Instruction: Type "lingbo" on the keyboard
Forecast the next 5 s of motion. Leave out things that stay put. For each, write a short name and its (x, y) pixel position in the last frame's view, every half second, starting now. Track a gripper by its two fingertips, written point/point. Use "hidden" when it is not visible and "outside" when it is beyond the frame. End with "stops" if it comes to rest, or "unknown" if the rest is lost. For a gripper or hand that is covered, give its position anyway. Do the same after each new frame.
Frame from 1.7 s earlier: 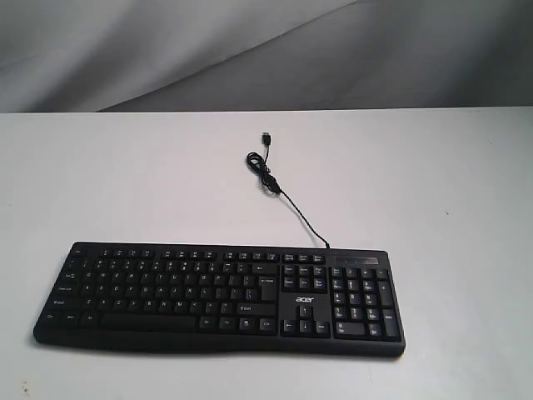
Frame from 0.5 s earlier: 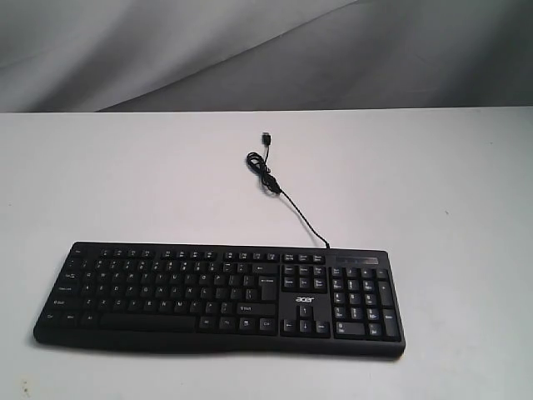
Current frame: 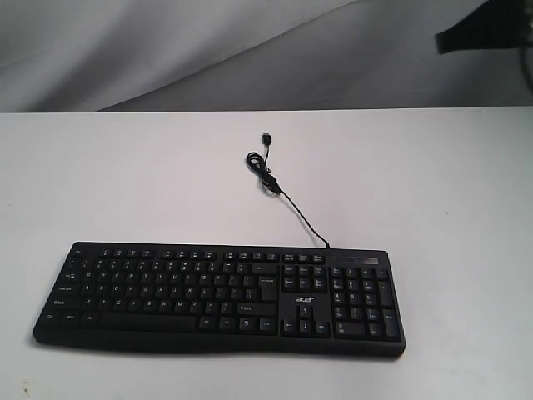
robot's right gripper: (496, 23)/(496, 23) (223, 192)/(223, 192) (194, 251)/(194, 251) (194, 278)/(194, 278) (193, 290)/(193, 290) (196, 293)/(196, 293) (177, 268)/(177, 268) (182, 274)/(182, 274) (183, 272)/(183, 272) (185, 276)/(185, 276) (172, 273)/(172, 273)

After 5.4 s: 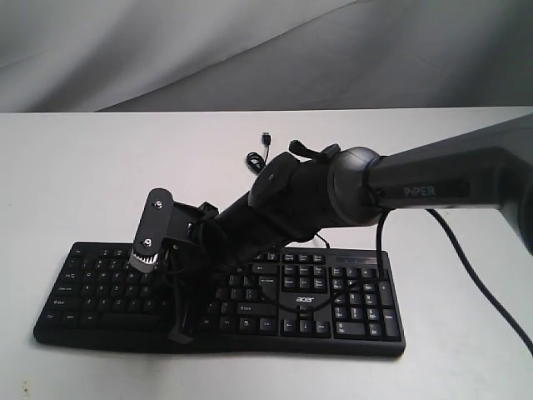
robot's right gripper: (156, 293)/(156, 293) (156, 302)/(156, 302) (154, 307)/(154, 307) (134, 276)/(134, 276) (136, 288)/(136, 288) (137, 294)/(137, 294) (136, 295)/(136, 295) (141, 305)/(141, 305) (142, 308)/(142, 308) (176, 269)/(176, 269) (194, 273)/(194, 273)

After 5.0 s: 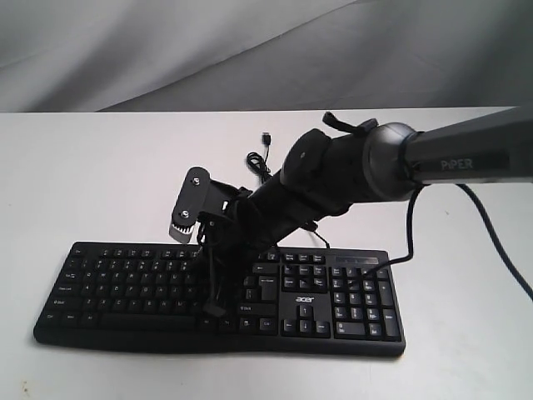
robot's right gripper: (194, 273)/(194, 273) (198, 275)/(198, 275) (198, 276)/(198, 276) (198, 275)/(198, 275) (227, 70)/(227, 70) outside outside outside outside outside outside

